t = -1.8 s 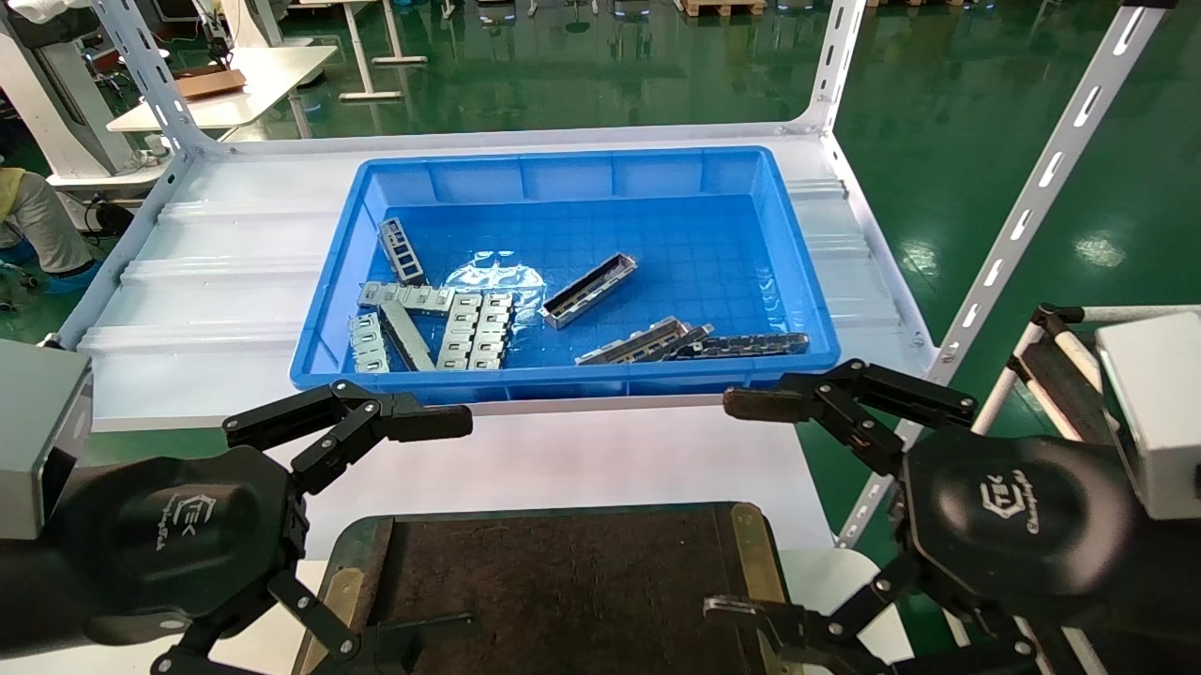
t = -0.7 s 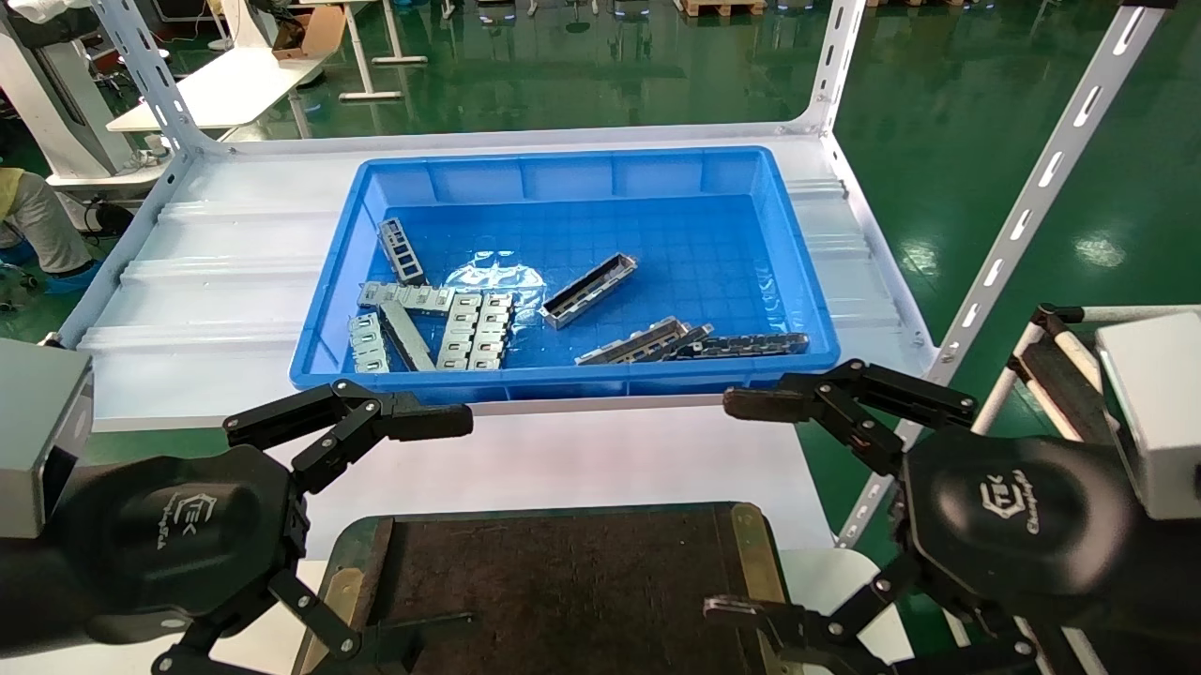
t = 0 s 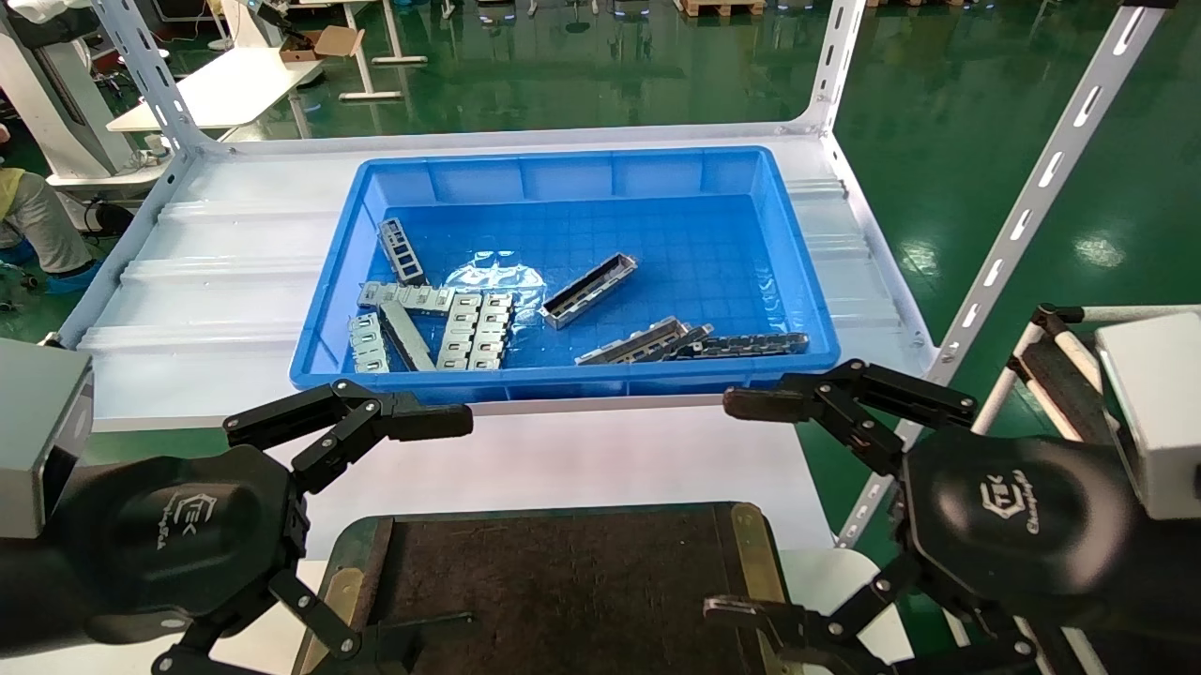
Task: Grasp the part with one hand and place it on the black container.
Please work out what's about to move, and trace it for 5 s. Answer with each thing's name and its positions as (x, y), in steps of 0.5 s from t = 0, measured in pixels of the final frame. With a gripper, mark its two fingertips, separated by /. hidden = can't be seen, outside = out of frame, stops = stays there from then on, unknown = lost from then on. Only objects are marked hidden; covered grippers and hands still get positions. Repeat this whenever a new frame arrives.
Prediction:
robot's left gripper: (447, 612)/(446, 443) (464, 556)/(455, 405) (535, 414)/(501, 308) (592, 322)/(543, 252) (607, 283)/(557, 231) (612, 277)/(562, 231) (610, 299)/(560, 257) (600, 314)/(555, 277) (593, 311)/(561, 286) (580, 287)/(565, 275) (582, 230)/(568, 220)
robot's right gripper: (722, 608)/(723, 397) (722, 608)/(723, 397) (722, 608)/(723, 397) (722, 608)/(723, 397) (722, 608)/(723, 397) (722, 608)/(723, 397) (722, 608)/(723, 398) (714, 595)/(716, 405) (693, 553)/(696, 432) (682, 508)/(684, 468) (681, 493)/(682, 482)

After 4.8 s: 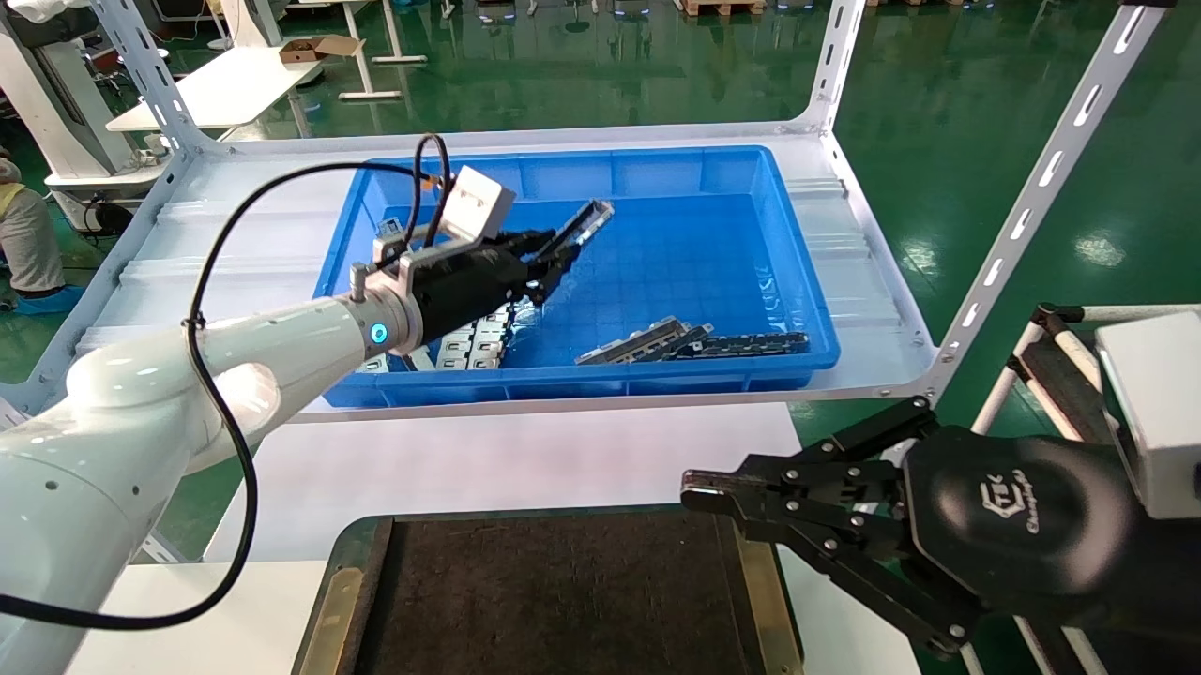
rectangular metal part: (567, 240) (617, 313) (666, 386) (677, 459) (628, 534) (590, 593) (596, 585) (602, 577) (604, 573) (606, 572) (614, 574)
robot's left gripper: (571, 250)/(558, 241) (606, 227)/(593, 215) (625, 315)/(614, 300) (652, 524)/(642, 503) (613, 597)/(599, 584) (592, 603)/(577, 599) (604, 582)/(589, 582) (609, 578)/(594, 579) (604, 586)/(590, 588) (607, 582)/(588, 585) (617, 552)/(581, 557)
robot's right gripper: (681, 495)/(682, 480) (681, 493)/(682, 482) (681, 493)/(682, 482) (681, 493)/(682, 482) (681, 493)/(682, 482) (681, 493)/(682, 482) (681, 493)/(682, 482) (681, 493)/(682, 482) (681, 493)/(682, 482) (682, 501)/(683, 475) (688, 538)/(691, 443)

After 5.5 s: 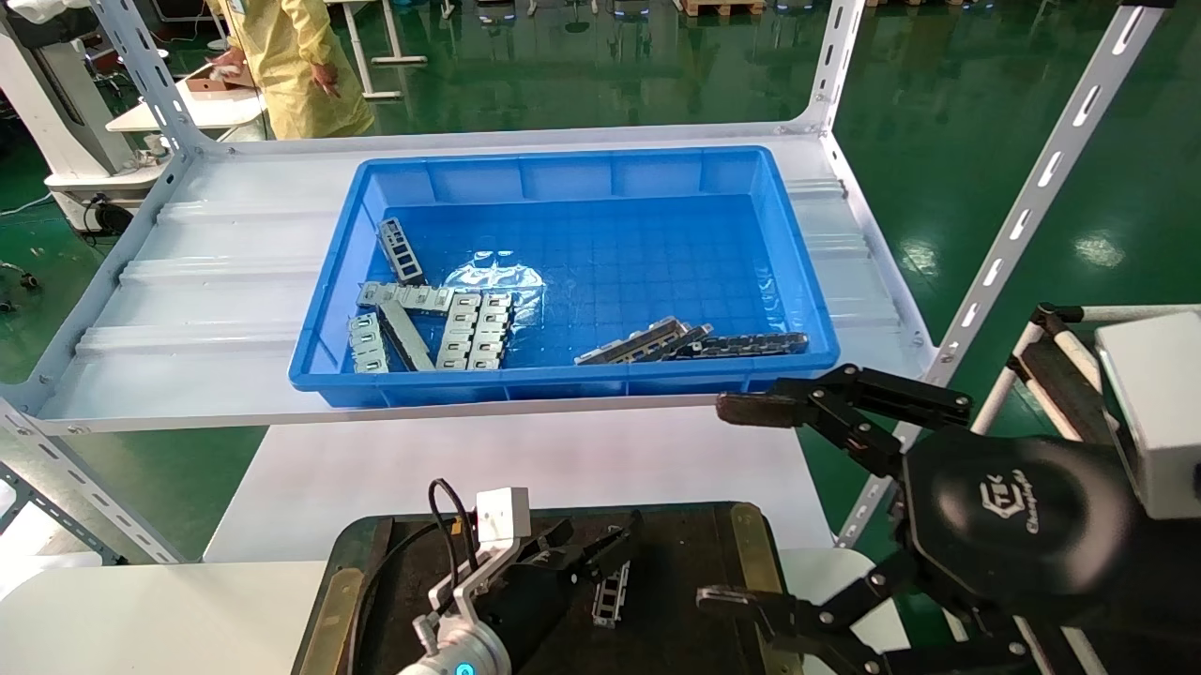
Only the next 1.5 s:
robot's left gripper: (625, 529)/(573, 530) (618, 555)/(561, 540) (620, 611)/(566, 565) outside/(568, 597)
robot's right gripper: (706, 582)/(709, 412) (721, 605)/(721, 399) stops

